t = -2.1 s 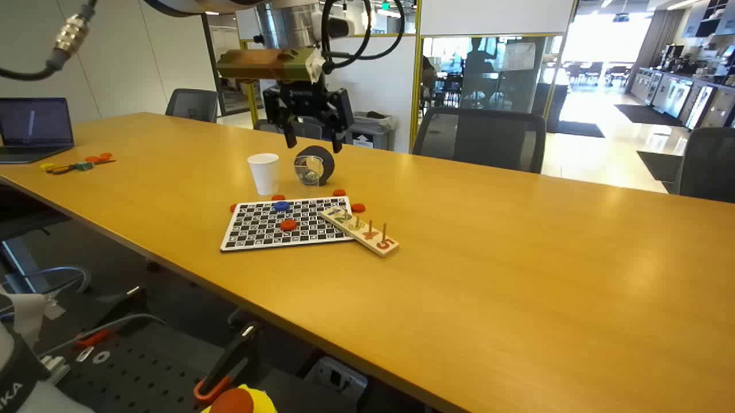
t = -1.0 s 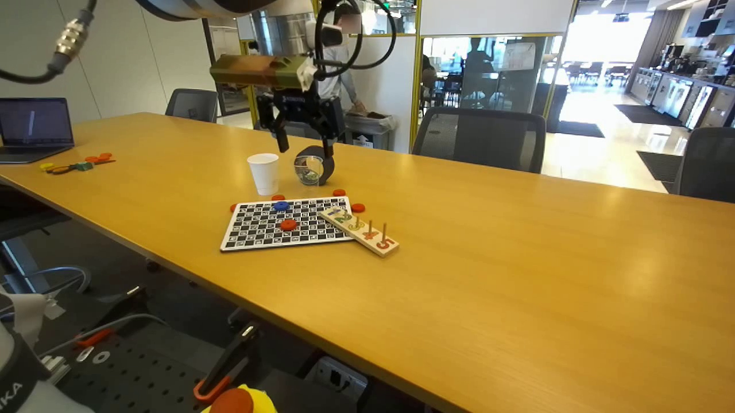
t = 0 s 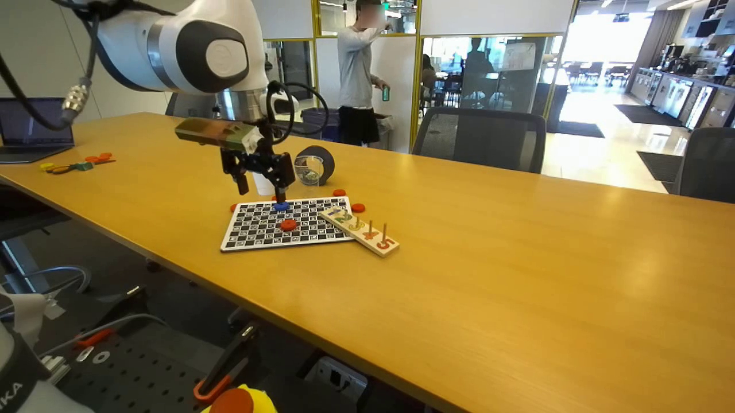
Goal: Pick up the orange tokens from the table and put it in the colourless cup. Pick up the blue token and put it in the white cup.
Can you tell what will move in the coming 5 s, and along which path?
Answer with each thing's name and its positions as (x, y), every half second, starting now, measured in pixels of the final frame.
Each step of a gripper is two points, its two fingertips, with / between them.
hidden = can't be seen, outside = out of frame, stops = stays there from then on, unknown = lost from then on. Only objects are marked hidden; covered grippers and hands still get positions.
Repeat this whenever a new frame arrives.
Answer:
orange token: (288, 225) (288, 225) (288, 225) (288, 225) (288, 225) (291, 224) (301, 187) (304, 154) (306, 151) (307, 169) (307, 190)
gripper: (281, 202)/(247, 194) (293, 216)/(261, 208) (304, 224)/(275, 216) (306, 230)/(277, 222) (302, 229)/(283, 223) (301, 227)/(288, 223) (311, 188)/(298, 185) (314, 152)/(301, 150) (312, 153)/(299, 152) (316, 160)/(303, 159) (323, 158)/(296, 155)

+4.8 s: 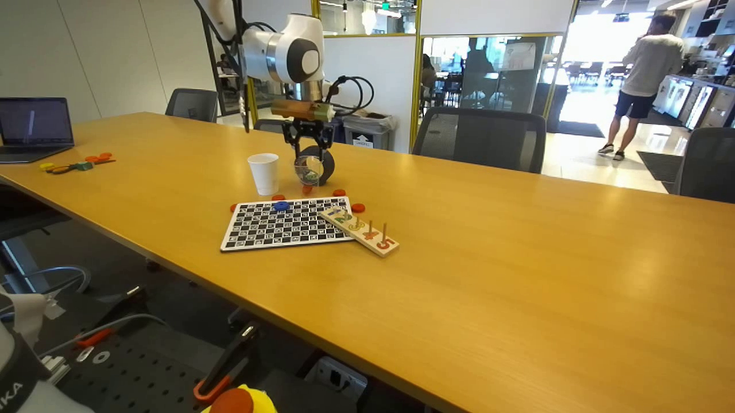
blue token: (280, 206) (280, 206) (280, 206) (280, 206) (280, 206) (280, 206) (280, 206) (279, 206) (276, 186) (273, 171) (271, 164)
gripper: (321, 160)/(300, 158) (319, 158)/(288, 155) (302, 183)/(270, 178) (295, 200)/(264, 194) (291, 208)/(262, 201) (299, 207)/(272, 201) (296, 209)/(274, 204) (288, 207)/(276, 204) (290, 193)/(277, 191) (272, 159)/(259, 158) (275, 155)/(262, 154)

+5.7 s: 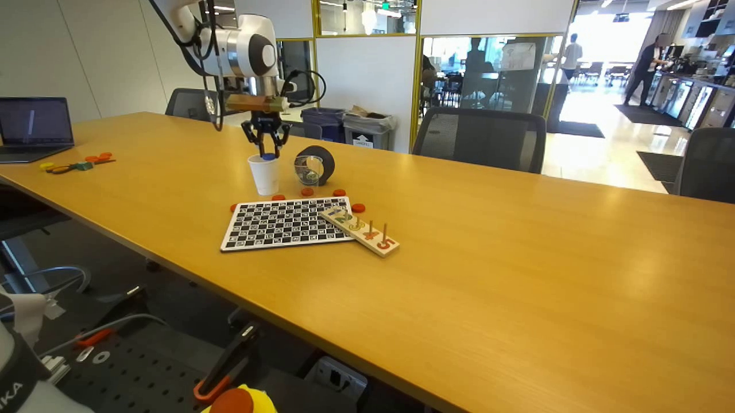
gripper: (278, 157)/(265, 157) (275, 158)/(260, 158) (287, 149)/(259, 148) (321, 138)/(294, 133) (356, 167)/(334, 159) (359, 194)/(344, 182) (355, 209)/(343, 196) (358, 207)/(347, 193) (362, 212)/(352, 198) (364, 216)/(353, 203) (363, 211)/(359, 205)

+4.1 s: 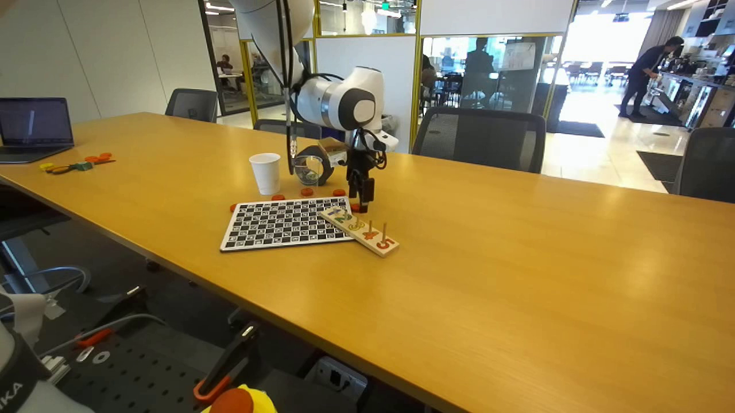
orange token: (358, 208) (359, 207) (359, 206) (352, 188) (336, 159) (304, 156) (302, 173) (309, 192) stops
gripper: (363, 213)/(353, 199) (363, 215)/(354, 204) (364, 211)/(359, 205) (371, 192)/(365, 187) (342, 163)/(334, 158) (311, 158)/(302, 154) (311, 158)/(296, 153) (325, 155)/(304, 147) (347, 162)/(328, 153) (339, 176)/(330, 164) (338, 185)/(333, 172)

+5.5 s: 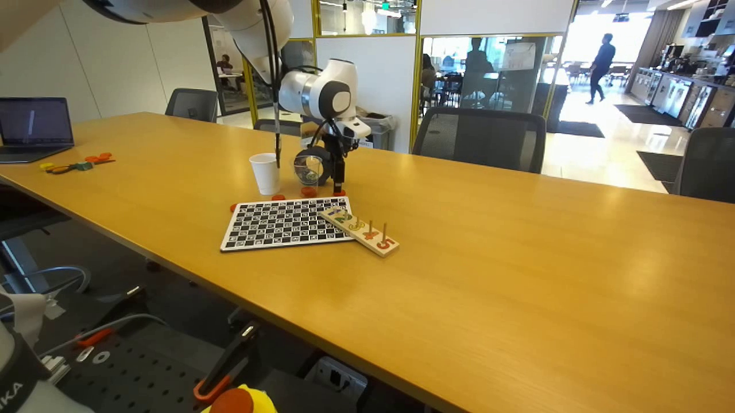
orange token: (339, 193) (339, 193) (343, 188) (348, 184) (353, 179) (338, 150) (310, 149) (302, 157) (302, 158) (304, 183) (305, 187)
gripper: (338, 193)/(335, 180) (338, 197)/(335, 184) (340, 199)/(337, 187) (340, 199)/(339, 194) (353, 185)/(351, 180) (342, 150)/(336, 146) (309, 154)/(301, 149) (307, 163)/(297, 158) (307, 163)/(297, 158) (310, 161)/(294, 153) (314, 150)/(289, 142)

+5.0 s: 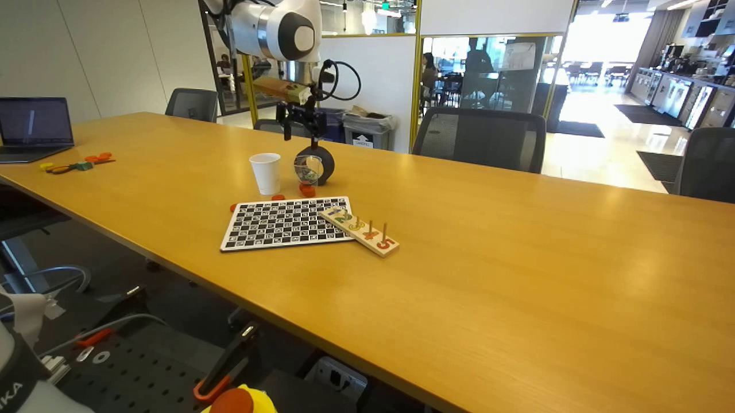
orange token: (278, 197) (278, 197) (278, 197) (278, 197) (278, 197) (278, 197) (277, 197) (277, 197) (278, 197) (283, 184) (288, 165)
gripper: (314, 150)/(289, 142) (297, 167)/(268, 165) (291, 182)/(260, 182) (287, 194)/(258, 192) (288, 194)/(260, 191) (289, 196)/(262, 193) (289, 199)/(262, 195) (286, 201)/(270, 199) (285, 201)/(274, 199) (290, 189)/(278, 188) (299, 163)/(287, 162)

